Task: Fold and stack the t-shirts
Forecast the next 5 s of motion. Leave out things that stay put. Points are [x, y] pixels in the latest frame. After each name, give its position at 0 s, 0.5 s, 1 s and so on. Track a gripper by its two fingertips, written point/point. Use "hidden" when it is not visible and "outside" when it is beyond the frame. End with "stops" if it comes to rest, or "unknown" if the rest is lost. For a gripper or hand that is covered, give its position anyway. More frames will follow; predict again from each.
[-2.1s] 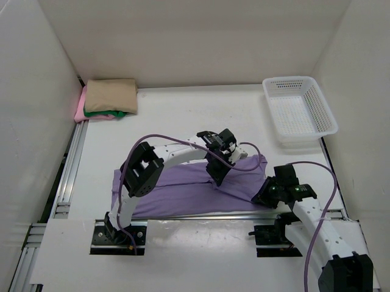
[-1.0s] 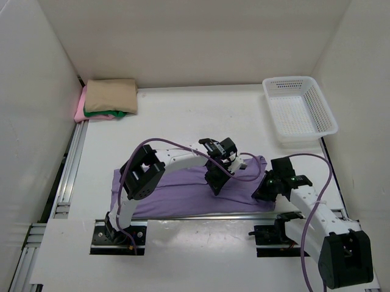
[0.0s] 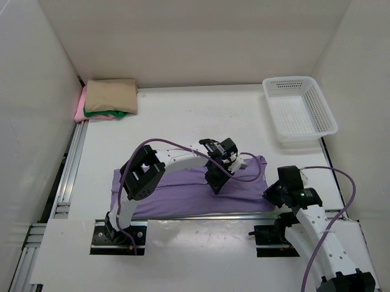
purple t-shirt: [193, 189] [193, 189] [193, 189] [193, 189] [193, 189] [193, 188] [190, 184] [183, 175] [182, 175] [182, 174] [187, 145]
robot's left gripper: [217, 193]/[217, 193] [216, 187]/[217, 189] [212, 181]/[219, 190] [203, 171]/[211, 181] [123, 153]/[136, 156] [99, 168]/[111, 167] [88, 171]/[102, 168] [83, 168]/[98, 164] [86, 168]/[101, 163] [86, 167]/[100, 163] [88, 159]/[103, 156]
robot's right gripper: [265, 195]/[265, 195] [263, 190]/[263, 190] [262, 190]/[266, 194] [261, 195]/[265, 200] [261, 156]/[264, 157] [257, 163]/[257, 163] [247, 147]/[247, 147] [218, 101]/[218, 101] [222, 112]/[224, 113] [232, 158]/[238, 161] [215, 100]/[221, 105]

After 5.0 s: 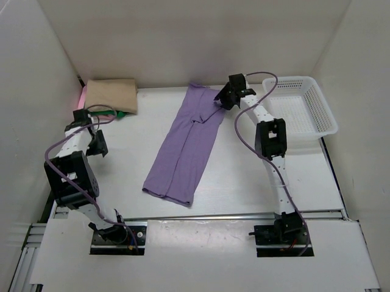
purple t-shirt: [187, 145] [187, 145] [187, 145] [187, 145] [187, 145] [188, 146] [201, 153] [203, 154] [203, 154] [203, 145] [204, 135]
robot's left gripper: [88, 159]/[103, 156] [118, 158]/[133, 158] [104, 122]/[128, 123] [114, 154]/[135, 156] [118, 159]/[138, 161] [124, 162]/[139, 164] [156, 175]/[166, 183] [155, 199]/[167, 204] [168, 198]/[179, 204] [175, 205]/[175, 205] [180, 177]/[180, 177]
robot's right gripper: [215, 100]/[221, 105] [206, 111]/[215, 115] [226, 176]/[240, 180] [206, 193]/[217, 198] [187, 197]/[193, 199] [190, 202]/[190, 202] [219, 210]/[225, 213] [218, 204]/[225, 207] [219, 206]/[226, 209] [221, 209]/[221, 209] [223, 165]/[223, 165]

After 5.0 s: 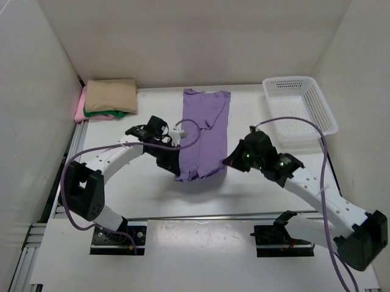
robot's left gripper: [180, 174]/[180, 174] [184, 138]/[184, 138] [173, 134]/[182, 133] [164, 137]/[174, 138] [192, 133]/[203, 140] [196, 138]/[207, 146] [198, 133]/[210, 141] [194, 122]/[205, 129] [176, 110]/[192, 118] [167, 167]/[181, 171] [175, 166]/[184, 168]
robot's right gripper: [224, 162]/[224, 162] [227, 136]/[227, 136] [224, 125]/[230, 129] [227, 148]/[231, 149] [218, 160]/[227, 166] [220, 167]/[220, 167] [220, 167]/[220, 167] [222, 169]/[222, 169] [221, 169]/[225, 173] stops

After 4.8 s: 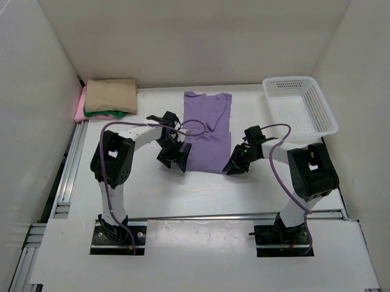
purple t-shirt: [205, 133] [206, 133] [201, 147] [203, 156] [204, 160] [204, 158] [204, 156] [204, 154] stops
robot's left gripper: [171, 168]/[185, 171] [182, 168]/[182, 168] [169, 180]/[169, 180] [165, 178]/[165, 178] [172, 153]/[172, 153] [175, 139]/[175, 139] [177, 137]/[177, 137] [170, 127]/[179, 128] [171, 122]/[182, 124] [178, 125]/[186, 127] [186, 127]/[186, 127]
robot's right gripper: [223, 170]/[227, 173] [224, 171]/[224, 171] [226, 175]/[226, 175] [232, 193]/[232, 193] [236, 167]/[236, 167] [235, 151]/[235, 151] [232, 140]/[232, 140] [234, 129]/[238, 132] [223, 132]/[231, 135] [224, 133]/[231, 135] [226, 135]/[226, 135]

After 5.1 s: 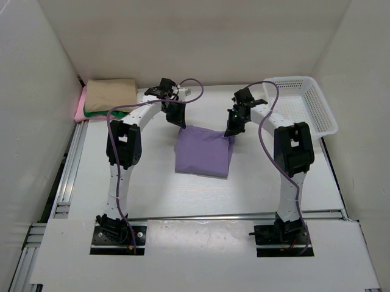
purple t-shirt: [204, 152] [205, 152] [207, 151] [207, 150] [207, 150] [207, 150] [207, 150] [199, 146] [171, 126] [152, 112] [142, 105]
robot's left gripper: [185, 127]/[185, 127] [189, 122]/[189, 122] [190, 125]/[190, 125] [178, 120]/[188, 123] [184, 122]/[188, 123] [172, 147]/[186, 150] [187, 153]/[194, 152] [181, 148]/[182, 148] [143, 122]/[144, 122] [134, 98]/[135, 98] [123, 93]/[124, 93]
robot's right gripper: [226, 135]/[226, 135] [231, 134]/[231, 134] [237, 136]/[237, 136] [235, 128]/[242, 131] [230, 139]/[230, 139] [226, 153]/[233, 156] [225, 156]/[232, 160] [229, 153]/[235, 157] [236, 149]/[243, 154] [239, 149]/[246, 153] [241, 153]/[249, 157]

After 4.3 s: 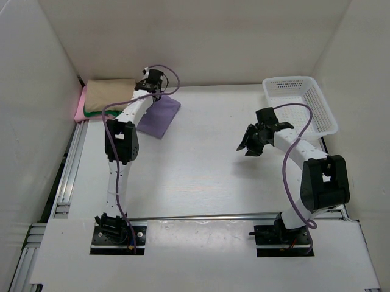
purple t-shirt: [156, 114] [147, 108] [137, 102] [129, 97] [124, 99] stops
robot's left gripper: [136, 104]/[136, 105] [130, 94]/[131, 94] [111, 91]/[112, 91] [98, 92]/[100, 92] [87, 103]/[103, 100] [113, 76]/[132, 75] [130, 96]/[144, 95] [128, 93]/[142, 90] [127, 91]/[131, 90] [131, 87]/[131, 87] [141, 86]/[141, 86]
robot's right gripper: [238, 149]/[245, 154] [241, 151]/[248, 155] [242, 154]/[250, 158] [243, 156]/[251, 160] [243, 155]/[251, 158] [238, 157]/[246, 160] [237, 160]/[244, 163] stops

